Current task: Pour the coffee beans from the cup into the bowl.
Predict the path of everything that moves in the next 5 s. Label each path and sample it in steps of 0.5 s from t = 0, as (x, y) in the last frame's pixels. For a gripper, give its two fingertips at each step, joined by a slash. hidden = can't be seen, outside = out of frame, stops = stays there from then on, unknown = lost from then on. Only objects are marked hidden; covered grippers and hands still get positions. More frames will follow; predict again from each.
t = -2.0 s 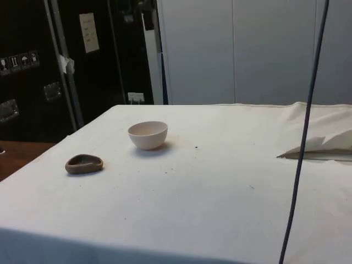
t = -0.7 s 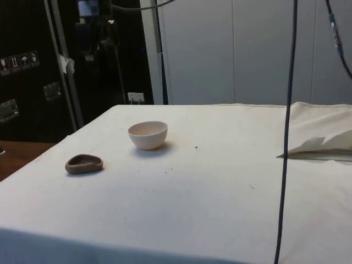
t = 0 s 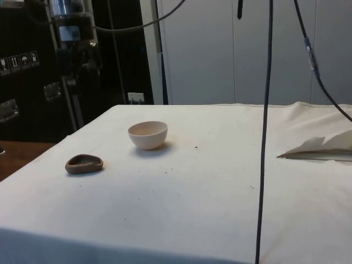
black robot gripper: (74, 96)/(95, 87) (72, 111)/(91, 101) (76, 122)/(93, 110) (77, 130)/(92, 118) (71, 137)/(85, 125) (73, 144)/(86, 130) (75, 149)/(88, 134) (79, 153)/(91, 138) (82, 157)/(94, 141) (80, 160)/(92, 144) (76, 163)/(89, 147)

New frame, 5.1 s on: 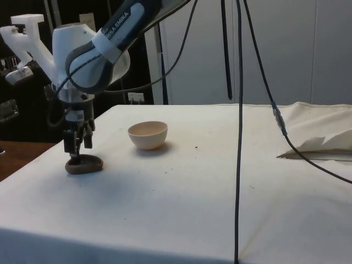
small brown cup: (84, 164) (84, 164) (82, 164) (79, 164) (78, 163) (78, 160) (85, 150) (89, 137) (93, 124) (100, 113) (106, 107)
black robot gripper: (76, 164)/(88, 147) (77, 164)/(90, 147) (79, 162)/(88, 150) (81, 159)/(86, 152) (82, 157)/(85, 153) (83, 153)/(85, 150) (89, 144)/(92, 140) (92, 131)/(95, 128) (97, 119)/(99, 116) (104, 108)/(106, 106) (110, 102)/(112, 100)

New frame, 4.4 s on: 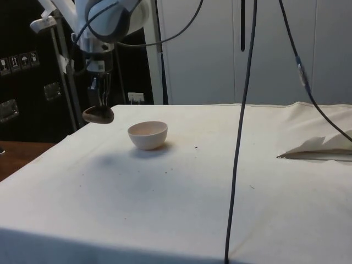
small brown cup: (98, 114) (105, 108) (111, 102) (117, 99) (121, 98) (123, 96) (128, 94) (132, 92) (133, 94) stops
black robot gripper: (102, 109)/(105, 107) (109, 103)/(111, 101) (115, 97)/(117, 95) (120, 94)/(122, 92) (123, 93)/(125, 91) (125, 91)/(127, 89) (128, 89)/(130, 87) (132, 87)/(134, 85) (134, 89)/(135, 86) stops

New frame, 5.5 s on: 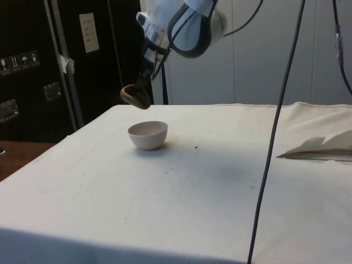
small brown cup: (135, 97) (136, 98) (137, 101) (137, 101) (138, 101) (140, 101) (143, 100) (145, 99) stops
black robot gripper: (137, 91)/(139, 89) (139, 92)/(140, 90) (140, 95)/(141, 92) (140, 95)/(141, 92) (140, 95)/(142, 93) (142, 96)/(144, 94) (145, 95)/(148, 93) (147, 94)/(150, 92) stops

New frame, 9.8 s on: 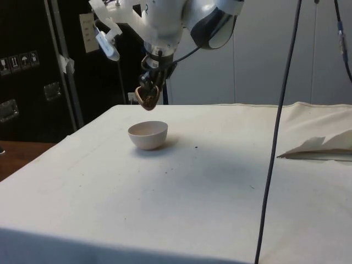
small brown cup: (147, 97) (147, 92) (145, 87) (143, 85) (144, 86) (144, 86) (142, 84) (141, 81) (140, 78) (140, 75) (138, 72)
black robot gripper: (149, 91)/(152, 89) (148, 85)/(151, 83) (146, 80)/(149, 78) (144, 79)/(146, 76) (144, 79)/(147, 76) (144, 78)/(146, 76) (142, 76)/(144, 74) (141, 74)/(143, 71) (141, 71)/(143, 69) (141, 69)/(143, 66) (140, 66)/(142, 63)

